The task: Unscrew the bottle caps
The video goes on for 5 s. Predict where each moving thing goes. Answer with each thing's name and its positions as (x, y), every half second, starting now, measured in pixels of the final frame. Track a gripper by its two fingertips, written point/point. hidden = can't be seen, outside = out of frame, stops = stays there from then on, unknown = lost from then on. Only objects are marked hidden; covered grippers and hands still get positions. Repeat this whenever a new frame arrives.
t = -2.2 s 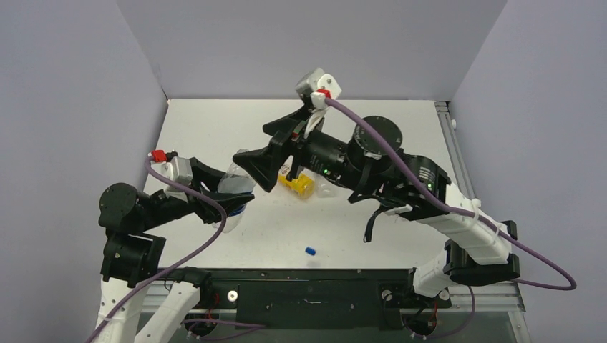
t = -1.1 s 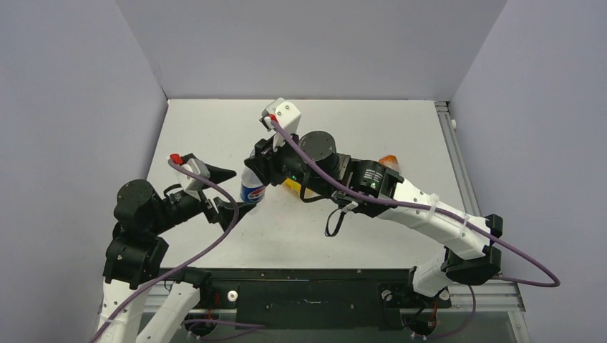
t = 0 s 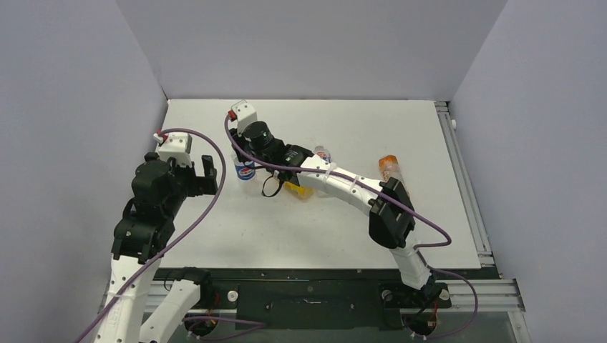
yellow juice bottle: (288, 177) (288, 177) (288, 177) (288, 177) (288, 177) (287, 178) (284, 181) (289, 171) (291, 139) (278, 135) (258, 148)
robot's left gripper: (182, 168)/(215, 170) (183, 168)/(216, 170) (185, 170)/(217, 172) (185, 168)/(218, 170) (183, 148)/(218, 157) (191, 151)/(224, 164) (198, 157)/(228, 171) (199, 159)/(230, 172) (228, 164)/(250, 177) (248, 155)/(256, 179) (259, 158)/(261, 184)
robot's right gripper: (233, 145)/(239, 141) (231, 148)/(238, 143) (225, 153)/(246, 141) (225, 154)/(247, 142) (263, 132)/(284, 121) (275, 169)/(294, 159) (268, 179)/(286, 168) (277, 172)/(286, 168) (283, 128)/(298, 124) (273, 133)/(287, 129) (243, 147)/(257, 140)

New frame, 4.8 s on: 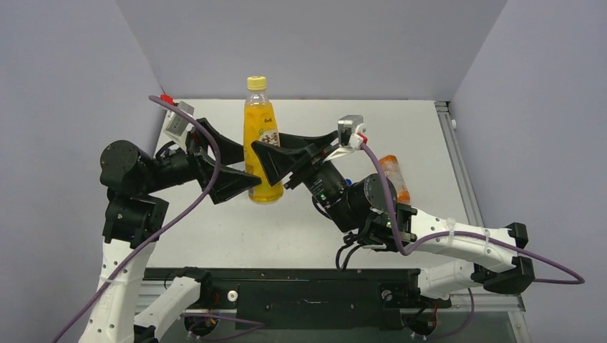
yellow juice bottle: (262, 144) (251, 156) (242, 169) (240, 181) (239, 185) (241, 190) (238, 194) (232, 194) (229, 190) (229, 191) (233, 201)
robot's left gripper: (258, 156)/(261, 180) (258, 166)/(258, 185) (255, 177)/(258, 190) (251, 185)/(255, 200) (249, 186)/(253, 201) (246, 169)/(256, 205) (252, 171)/(259, 204) (253, 179)/(257, 195) (248, 174)/(254, 190) (248, 174)/(254, 189) (257, 188)/(257, 204)
robot's right gripper: (255, 141)/(269, 135) (232, 159)/(247, 150) (251, 120)/(280, 103) (237, 140)/(261, 119) (231, 150)/(239, 143) (231, 161)/(238, 154) (233, 159)/(239, 152) (222, 165)/(242, 146) (219, 159)/(235, 147) (225, 156)/(232, 150) (226, 171)/(228, 162)

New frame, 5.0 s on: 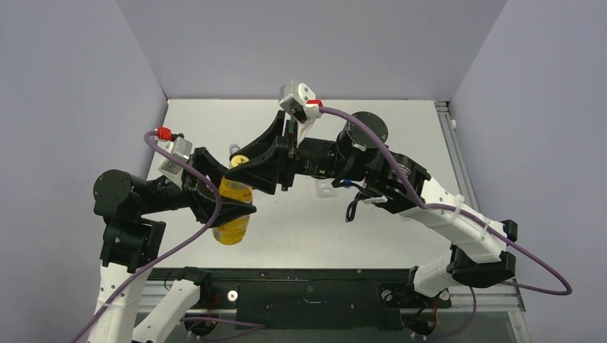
yellow juice bottle: (233, 202) (233, 190) (226, 183) (226, 182) (231, 196) (231, 197) (225, 183) (224, 180) (224, 180) (230, 189) (229, 187)
robot's left gripper: (257, 189)/(256, 206) (252, 175)/(256, 191) (242, 164)/(250, 178) (241, 163)/(250, 177) (254, 180)/(256, 196) (254, 183)/(255, 200) (241, 165)/(249, 180) (239, 161)/(248, 176) (239, 163)/(249, 177) (247, 171)/(253, 186) (256, 194)/(254, 211)
robot's right gripper: (226, 173)/(228, 164) (237, 150)/(258, 126) (219, 143)/(237, 132) (220, 145)/(228, 139) (226, 158)/(229, 150) (226, 171)/(234, 144) (216, 143)/(233, 129) (215, 149)/(223, 143) (217, 146)/(224, 140) (221, 153)/(227, 145) (227, 175)/(228, 162)

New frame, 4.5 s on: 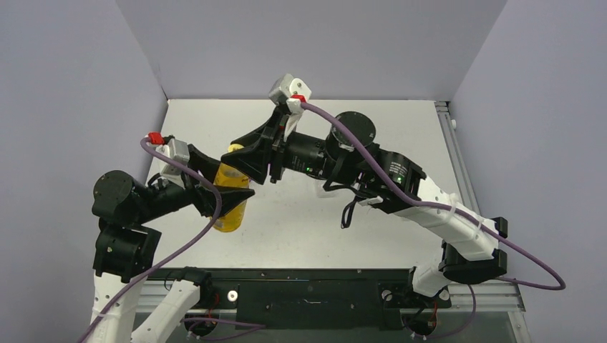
yellow juice bottle: (230, 190) (229, 187) (228, 184) (227, 184) (227, 184) (228, 184) (228, 183) (229, 183) (230, 204) (228, 202) (227, 190)
robot's left gripper: (249, 174)/(254, 189) (256, 193)/(255, 209) (245, 167)/(252, 182) (243, 166)/(251, 181) (244, 166)/(251, 181) (244, 166)/(252, 181) (244, 166)/(252, 180) (246, 167)/(253, 181) (255, 192)/(253, 209) (253, 187)/(253, 206) (247, 173)/(253, 190)
robot's right gripper: (223, 155)/(228, 148) (226, 179)/(230, 156) (220, 140)/(238, 124) (216, 147)/(232, 133) (218, 155)/(227, 147) (227, 145)/(235, 138) (220, 150)/(230, 140) (223, 148)/(230, 141) (229, 175)/(229, 166) (231, 173)/(242, 140) (212, 155)/(232, 136)

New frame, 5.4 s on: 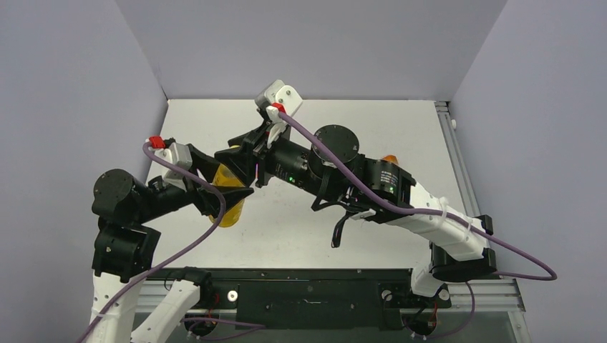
robot's left gripper: (247, 171)/(253, 187) (258, 182)/(258, 198) (253, 172)/(256, 189) (243, 165)/(251, 181) (245, 166)/(253, 180) (258, 187)/(258, 202) (250, 168)/(256, 183) (246, 166)/(254, 180) (247, 167)/(254, 180) (248, 166)/(255, 180) (256, 180)/(257, 196)
robot's right gripper: (218, 152)/(224, 145) (226, 159)/(229, 151) (227, 161)/(250, 134) (215, 147)/(238, 130) (222, 142)/(229, 136) (231, 161)/(238, 144) (222, 142)/(250, 123) (223, 144)/(239, 133) (226, 141)/(237, 133) (228, 139)/(235, 135) (231, 154)/(234, 147)

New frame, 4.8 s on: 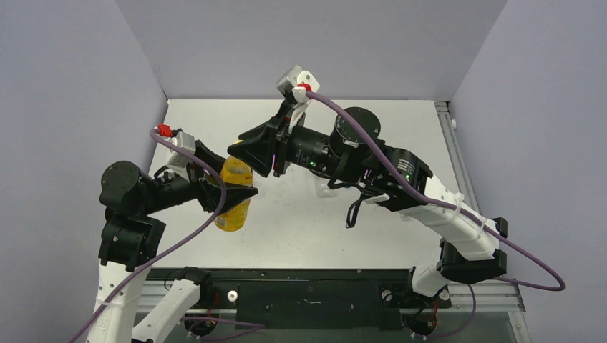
robot's left gripper: (254, 173)/(258, 188) (256, 181)/(257, 198) (252, 169)/(256, 185) (248, 164)/(255, 179) (256, 177)/(258, 193) (257, 177)/(260, 194) (256, 175)/(259, 191) (247, 164)/(254, 179) (246, 165)/(254, 180) (255, 176)/(258, 191) (260, 189)/(258, 205)
robot's right gripper: (230, 147)/(235, 141) (231, 160)/(248, 133) (226, 151)/(249, 127) (220, 146)/(227, 139) (226, 155)/(230, 148) (228, 157)/(249, 131) (238, 155)/(263, 128) (226, 147)/(258, 126) (222, 143)/(236, 135) (224, 151)/(230, 144) (223, 164)/(228, 155)

